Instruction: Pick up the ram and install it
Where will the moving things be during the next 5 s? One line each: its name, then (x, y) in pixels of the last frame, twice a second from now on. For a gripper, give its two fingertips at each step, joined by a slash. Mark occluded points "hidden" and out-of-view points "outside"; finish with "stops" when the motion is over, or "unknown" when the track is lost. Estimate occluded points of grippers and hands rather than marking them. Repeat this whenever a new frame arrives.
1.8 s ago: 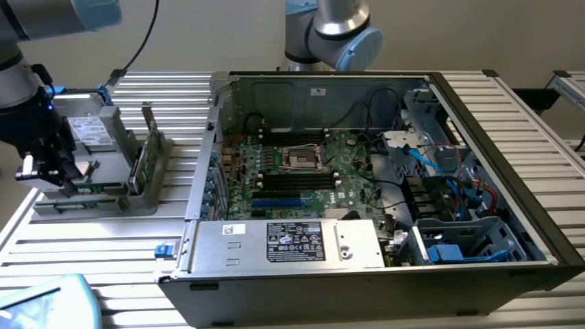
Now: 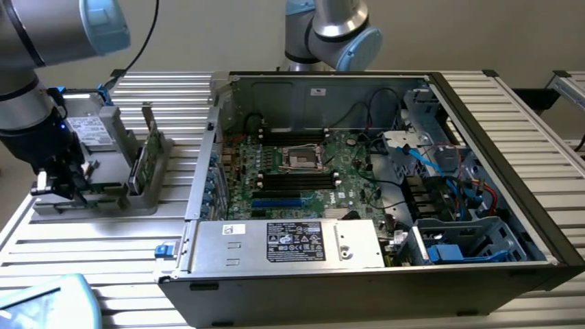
gripper: (81, 189)/(77, 202) (84, 192)/(80, 205) (86, 196)/(82, 209) (87, 197)/(83, 210) (87, 197)/(83, 210) (87, 197)/(83, 210) (86, 200)/(84, 208) stops

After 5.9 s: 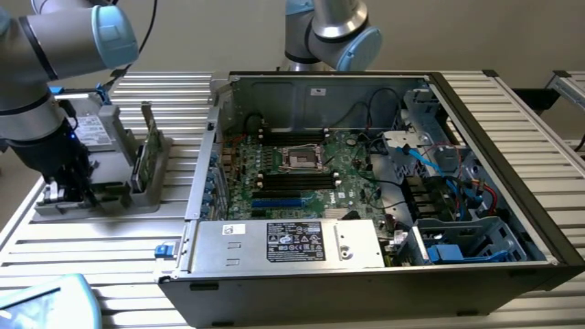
green RAM stick: (77, 204) (77, 203) (76, 202) (76, 200) (75, 198) (74, 197) (73, 195) (71, 191) (69, 188) (67, 184) (65, 181)
gripper: (87, 202)/(86, 204) (87, 201)/(86, 203) (86, 200)/(86, 202) (86, 199)/(85, 201) (85, 198)/(84, 199) (84, 196)/(83, 198) (83, 194)/(82, 196) (81, 192)/(80, 193) (79, 189)/(78, 190) (77, 185)/(76, 187) (75, 180)/(74, 182)

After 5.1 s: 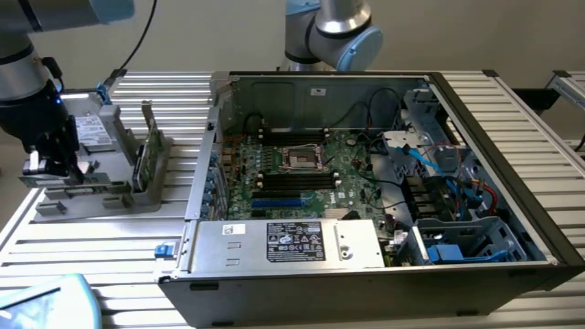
green RAM stick: (65, 180) (66, 171) (67, 163) (68, 154) (71, 145) (79, 133) (82, 123) (83, 119) (89, 117) (102, 116) (119, 116)
gripper: (75, 179)/(74, 181) (75, 173)/(74, 175) (75, 164)/(75, 166) (77, 155)/(76, 156) (84, 144)/(83, 146) (93, 133)/(92, 135) (96, 123)/(96, 125) (98, 118)/(97, 120) (103, 117)/(102, 119) (116, 116)/(116, 118) (132, 115)/(132, 117)

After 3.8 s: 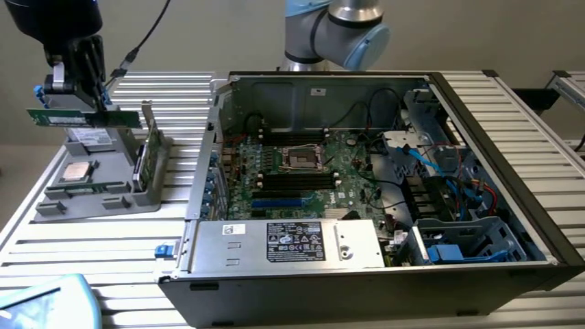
green RAM stick: (84, 118) (97, 117) (112, 116) (129, 115) (146, 114) (163, 114) (181, 114) (199, 114) (217, 113) (234, 113) (250, 112)
gripper: (100, 118)/(99, 120) (110, 116)/(109, 118) (126, 115)/(126, 117) (142, 115)/(142, 117) (159, 114)/(158, 116) (176, 114)/(175, 116) (193, 114)/(193, 116) (210, 113)/(210, 115) (227, 113)/(227, 115) (244, 112)/(245, 114) (261, 112)/(262, 114)

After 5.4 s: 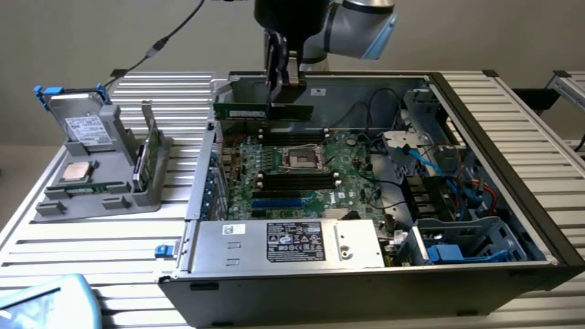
green RAM stick: (263, 112) (280, 113) (292, 114) (299, 116) (300, 118) (300, 119) (301, 120) (302, 121) (303, 122) (305, 124) (305, 127)
gripper: (273, 112)/(274, 114) (287, 113)/(288, 115) (302, 114)/(303, 116) (308, 115)/(309, 117) (307, 118)/(308, 119) (308, 119)/(309, 121) (309, 120)/(310, 122) (310, 121)/(310, 123) (311, 122)/(311, 123) (313, 124)/(314, 125) (314, 126)/(314, 128)

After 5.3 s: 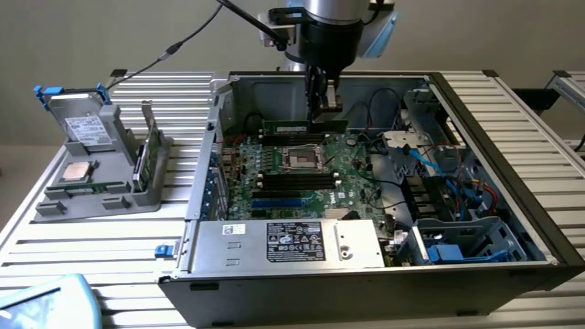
green RAM stick: (305, 128) (305, 130) (304, 133) (304, 136) (304, 136) (304, 136) (304, 137) (304, 140) (303, 144) (302, 148) (301, 152)
gripper: (313, 127)/(314, 129) (312, 128)/(313, 130) (312, 132)/(313, 134) (312, 135)/(313, 136) (312, 135)/(313, 137) (312, 135)/(313, 137) (312, 135)/(313, 137) (312, 139)/(312, 141) (311, 144)/(311, 145) (310, 148)/(310, 150) (309, 152)/(310, 154)

